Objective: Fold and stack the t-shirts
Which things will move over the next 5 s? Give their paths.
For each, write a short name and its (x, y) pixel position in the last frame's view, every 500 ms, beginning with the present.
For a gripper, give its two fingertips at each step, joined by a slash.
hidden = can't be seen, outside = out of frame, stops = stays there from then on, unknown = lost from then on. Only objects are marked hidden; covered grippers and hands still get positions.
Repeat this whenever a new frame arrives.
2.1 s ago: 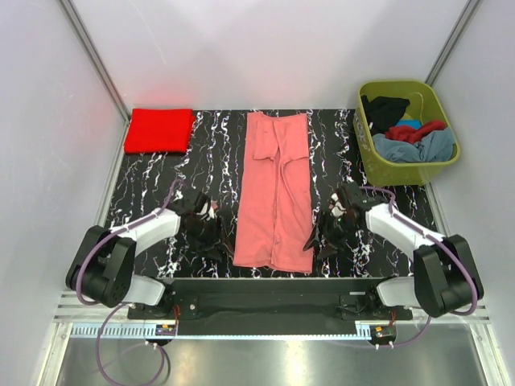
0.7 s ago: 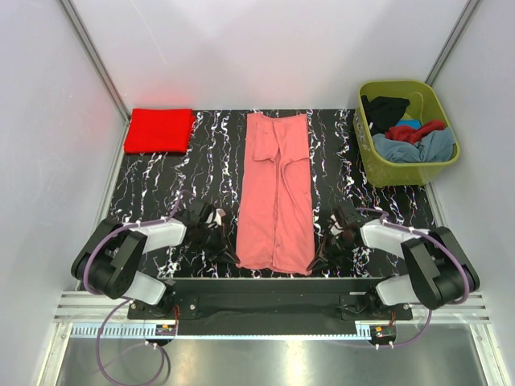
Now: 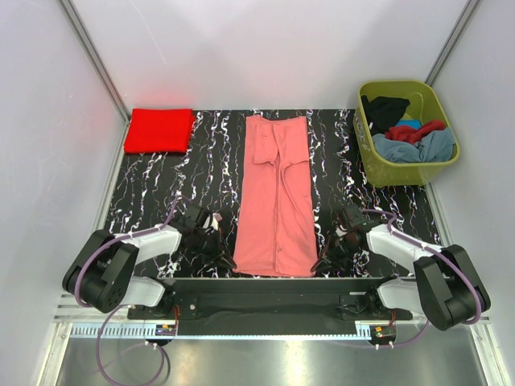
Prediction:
salmon pink t-shirt: (276, 199) (277, 180) (278, 169) (278, 167) (278, 166) (278, 166) (278, 164) (278, 162) (278, 161) stops
robot's left gripper: (235, 266)/(235, 266) (243, 215)/(243, 215) (244, 180)/(244, 180) (247, 169)/(247, 169) (246, 170)/(246, 170) (246, 169)/(246, 169) (245, 165)/(245, 164) (235, 158)/(240, 155) (257, 180)/(260, 178) (258, 170)/(261, 168) (254, 156)/(258, 154)
robot's right gripper: (313, 270)/(313, 270) (308, 217)/(308, 217) (309, 180)/(309, 180) (309, 172)/(309, 172) (308, 172)/(308, 172) (309, 172)/(309, 172) (310, 168)/(310, 168) (312, 160)/(323, 167) (298, 173)/(302, 176) (294, 168)/(299, 170) (298, 129)/(305, 133)

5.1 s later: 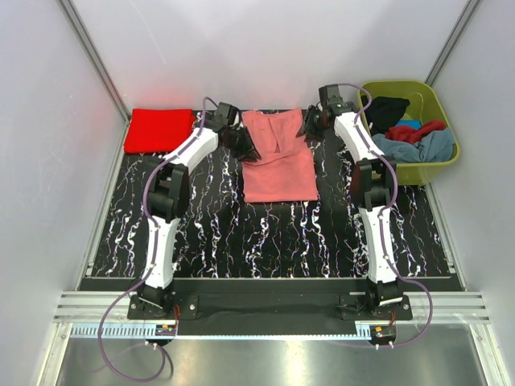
robot's left gripper: (257, 160)/(260, 158) (261, 170)/(264, 168) (248, 144)/(251, 142) (250, 156)/(253, 154) (248, 158)/(250, 157) (258, 167)/(261, 166) (243, 199)/(246, 198) (255, 194)/(259, 192) (238, 211)/(241, 210) (233, 225)/(240, 214) (242, 218)/(245, 210)
robot's right gripper: (297, 137)/(304, 140) (287, 169)/(288, 170) (280, 146)/(282, 148) (290, 139)/(294, 143) (307, 148)/(311, 152) (300, 143)/(304, 146) (291, 201)/(291, 201) (285, 181)/(286, 181) (307, 204)/(310, 207) (318, 199)/(325, 210) (312, 205)/(318, 215)

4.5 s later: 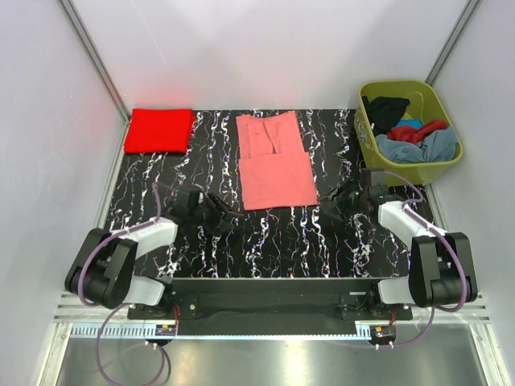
salmon pink t-shirt: (274, 162) (274, 162) (274, 162) (274, 162) (274, 162) (276, 176) (276, 204) (274, 194) (272, 179) (271, 174) (271, 173)
robot's left gripper: (234, 225)/(241, 214) (242, 217)/(245, 210) (245, 212)/(247, 204) (246, 210)/(247, 206) (247, 208)/(247, 207) (245, 226)/(245, 226) (240, 253)/(240, 253) (241, 201)/(241, 201) (234, 158)/(234, 158) (233, 150)/(233, 150) (226, 146)/(229, 143)
robot's right gripper: (318, 199)/(325, 210) (312, 206)/(318, 215) (312, 203)/(318, 213) (311, 198)/(315, 206) (312, 201)/(313, 202) (316, 219)/(316, 219) (318, 246)/(318, 246) (313, 198)/(313, 198) (307, 156)/(307, 156) (301, 149)/(301, 149) (309, 131)/(315, 139)

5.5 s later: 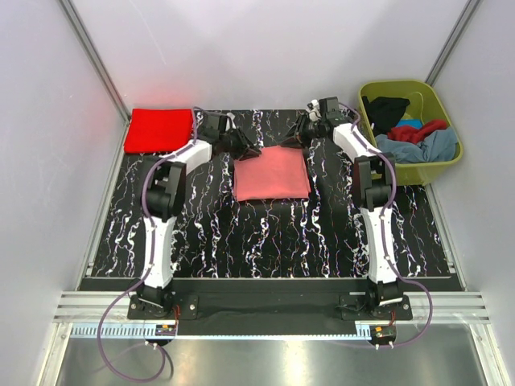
robot's left gripper: (257, 154)/(260, 152) (243, 154)/(245, 152) (254, 154)/(256, 153) (245, 184)/(248, 182) (254, 181)/(255, 180) (251, 187)/(253, 186) (258, 196)/(260, 195) (248, 175)/(250, 174) (225, 162)/(230, 159) (183, 200)/(193, 192) (165, 211)/(174, 200)
robot's right gripper: (280, 143)/(282, 146) (290, 146)/(292, 149) (281, 140)/(285, 144) (292, 184)/(295, 188) (264, 177)/(267, 180) (290, 181)/(293, 185) (297, 191)/(300, 195) (296, 162)/(298, 165) (302, 161)/(311, 166) (268, 208)/(284, 196) (263, 225)/(265, 206)

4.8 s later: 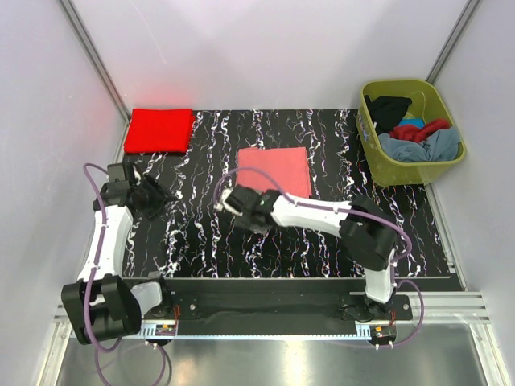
salmon pink t-shirt: (274, 175) (274, 174) (275, 173) (272, 177) (269, 181) (266, 183) (264, 185) (263, 187) (257, 186) (225, 170) (189, 152)
robot's left gripper: (167, 210)/(177, 199) (164, 212)/(174, 197) (171, 212)/(182, 193) (198, 196)/(207, 176) (223, 188)/(233, 169) (234, 185)/(244, 166) (229, 191)/(241, 171) (238, 187)/(244, 170) (234, 176)/(234, 176) (211, 148)/(211, 148) (179, 126)/(179, 126)
robot's right gripper: (264, 222)/(270, 203) (249, 211)/(249, 198) (249, 195)/(249, 195) (251, 198)/(251, 198) (250, 195)/(250, 195) (251, 194)/(251, 194) (253, 189)/(253, 189) (250, 187)/(250, 187) (258, 207)/(269, 188) (276, 220)/(290, 203) (282, 220)/(296, 203)

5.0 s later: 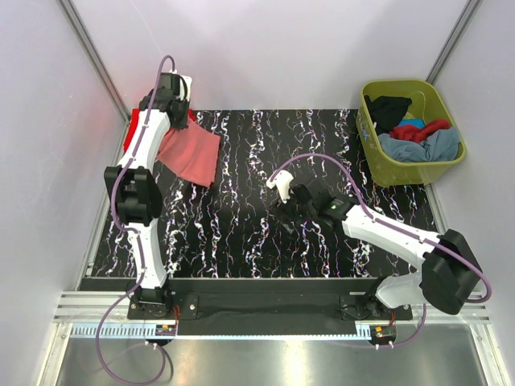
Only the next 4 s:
salmon pink t-shirt: (187, 151) (171, 140) (170, 128) (171, 125) (170, 124) (165, 126) (160, 128) (155, 130) (152, 130)
robot's left gripper: (179, 126)/(179, 126) (166, 113)/(167, 113) (163, 101)/(163, 101) (163, 97)/(163, 97) (155, 94)/(155, 94) (151, 100)/(151, 100) (135, 105)/(143, 104) (130, 105)/(155, 101) (234, 204)/(257, 207)
robot's right gripper: (282, 220)/(296, 203) (283, 221)/(297, 204) (281, 224)/(294, 208) (280, 223)/(294, 207) (279, 224)/(292, 208) (276, 222)/(289, 206) (274, 224)/(287, 209) (272, 225)/(287, 213) (282, 232)/(302, 234)

